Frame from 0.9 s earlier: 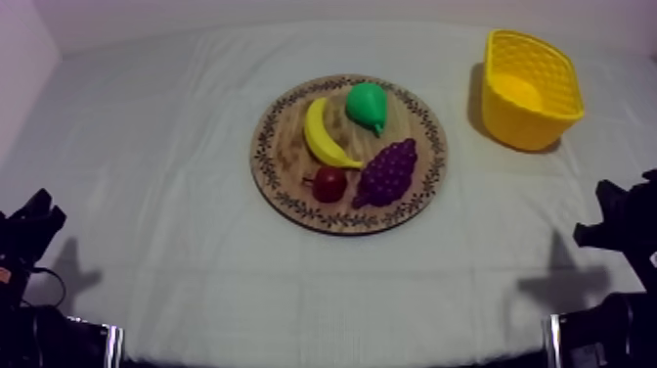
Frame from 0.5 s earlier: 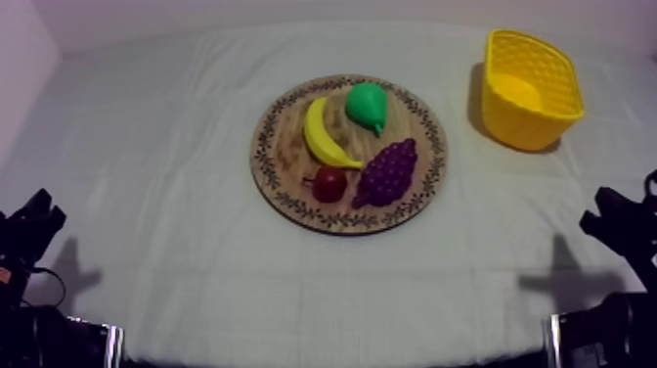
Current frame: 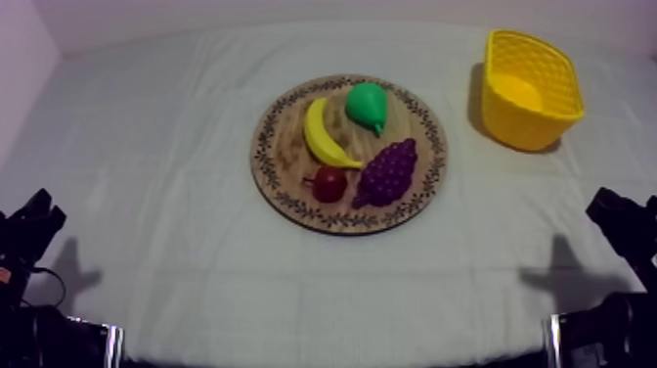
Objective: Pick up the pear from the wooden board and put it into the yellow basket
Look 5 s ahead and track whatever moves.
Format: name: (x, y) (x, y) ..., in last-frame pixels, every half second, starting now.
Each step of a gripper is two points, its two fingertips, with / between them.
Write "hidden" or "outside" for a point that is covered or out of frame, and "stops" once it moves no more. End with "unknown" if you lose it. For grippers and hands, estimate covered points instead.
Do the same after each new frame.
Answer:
robot's right gripper: (601, 195)/(608, 196) (621, 130)/(628, 132) (583, 17)/(591, 20) outside (430, 26)/(440, 26) (409, 64)/(427, 61) (382, 91)/(445, 77) (371, 87)/(431, 74) (351, 98)/(406, 85) (339, 112)/(389, 98) (348, 108)/(386, 95)

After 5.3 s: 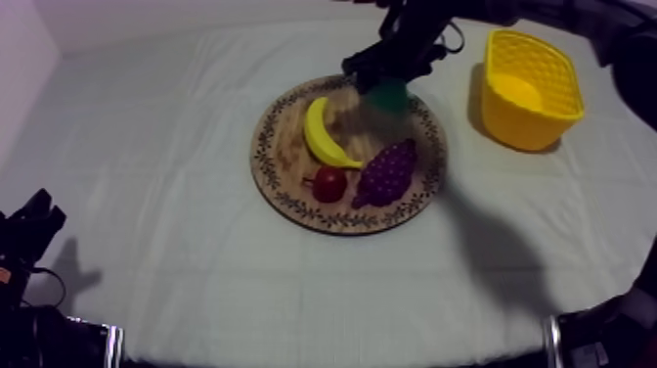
green pear: (387, 91) (465, 57) (524, 57) (536, 63) (529, 73) (524, 85) (520, 95) stops
robot's right gripper: (360, 95)/(400, 82) (432, 57)/(476, 49) (500, 52)/(543, 52) (512, 59)/(552, 63) (502, 69)/(540, 74) (506, 61)/(550, 67) (554, 60)/(557, 61) (580, 99)/(581, 99) (590, 169)/(591, 169) (593, 202)/(594, 202) (588, 193)/(589, 193)

